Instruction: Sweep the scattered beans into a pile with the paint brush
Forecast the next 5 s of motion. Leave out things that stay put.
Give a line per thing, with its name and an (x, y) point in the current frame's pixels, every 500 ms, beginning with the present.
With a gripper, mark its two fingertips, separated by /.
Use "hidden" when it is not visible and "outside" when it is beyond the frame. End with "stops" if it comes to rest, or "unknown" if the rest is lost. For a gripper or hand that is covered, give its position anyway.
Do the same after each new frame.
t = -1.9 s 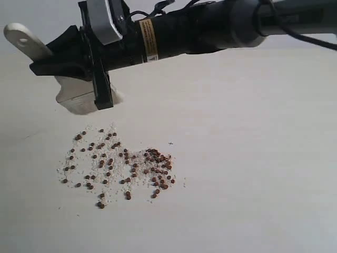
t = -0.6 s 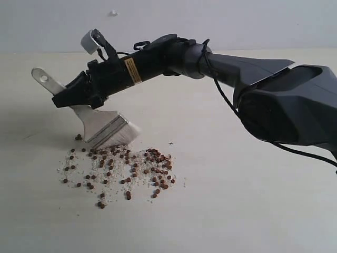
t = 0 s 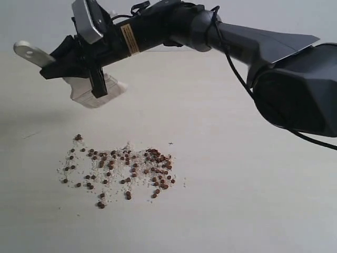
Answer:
white paint brush: (75, 78) (64, 102) (59, 119) (53, 103) (34, 58) (3, 34) (66, 26) (45, 76) (58, 86) (71, 95) (46, 108)
black robot gripper: (42, 74)/(46, 66) (32, 101)/(37, 93) (23, 115)/(28, 107) (10, 87)/(14, 79) (0, 19)/(0, 12) outside outside (31, 45)/(38, 42) (47, 59)/(55, 57) (64, 74)/(73, 73) (37, 85)/(46, 84)

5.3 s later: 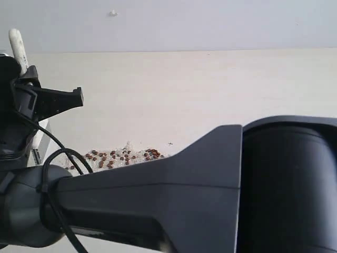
white paint brush: (32, 116) (26, 134) (25, 137) (53, 133) (67, 129) (69, 123) (68, 117) (83, 114) (62, 124) (42, 135) (51, 133)
brown beans with white grains: (122, 170) (122, 170) (122, 170) (123, 170) (126, 170) (127, 170) (127, 169) stops
black robot gripper: (21, 92)/(30, 90) (15, 113)/(24, 111) (13, 116)/(22, 114) (43, 111)/(52, 109) (57, 108)/(66, 106) (61, 102)/(70, 101) (62, 97)/(70, 96) (76, 94)/(84, 93) (53, 104)/(61, 102) (29, 114)/(38, 111) (37, 111)/(46, 108)

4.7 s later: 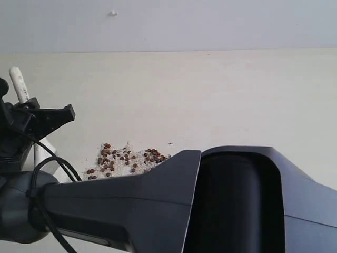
white paint brush: (37, 138) (60, 129) (55, 74) (68, 138) (83, 156) (94, 156) (111, 141) (116, 133) (135, 159) (142, 171) (138, 160)
black robot gripper: (24, 116)/(33, 114) (45, 108)/(54, 104) (21, 42)/(32, 37) (1, 106)/(12, 96) (40, 127)/(49, 119) (66, 128)/(74, 122) (90, 110)/(99, 106) (95, 101)/(105, 98) (96, 147)/(103, 139) (101, 168)/(107, 159) (98, 155)/(104, 146)

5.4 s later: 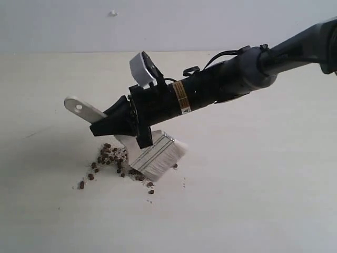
white paint brush: (132, 142) (131, 104) (171, 50) (164, 97) (162, 120) (163, 125) (166, 116) (140, 98) (147, 92) (158, 120) (157, 128)
black robot gripper: (92, 130)/(97, 122) (81, 89)/(87, 80) (153, 26)/(160, 23) (149, 76)/(157, 73) (149, 100)/(157, 97) (151, 105)/(160, 102) (155, 96)/(164, 94) (121, 79)/(129, 74) (115, 77)/(119, 70) (130, 107)/(134, 100) (133, 112)/(138, 106)

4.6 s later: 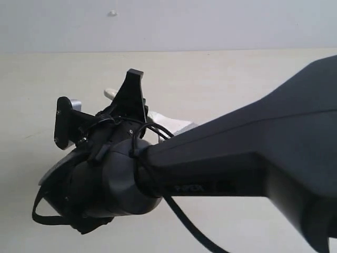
white paint brush: (161, 125) (156, 128) (152, 131) (145, 132) (137, 127) (142, 130) (142, 127) (133, 116) (125, 110) (117, 106) (84, 95)
black robot gripper: (133, 113)/(137, 106) (133, 112)/(138, 106) (133, 111)/(140, 106) (131, 111)/(138, 107) (121, 106)/(128, 102) (124, 111)/(132, 106) (124, 108)/(131, 103) (113, 96)/(120, 91) (104, 90)/(111, 85) (95, 86)/(103, 81) (46, 72)/(54, 65)

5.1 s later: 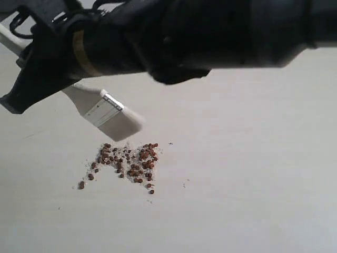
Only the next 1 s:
white paint brush: (76, 92) (76, 108) (103, 163)
black robot gripper: (34, 69)/(42, 61) (1, 85)/(9, 73) (42, 151)/(50, 140)

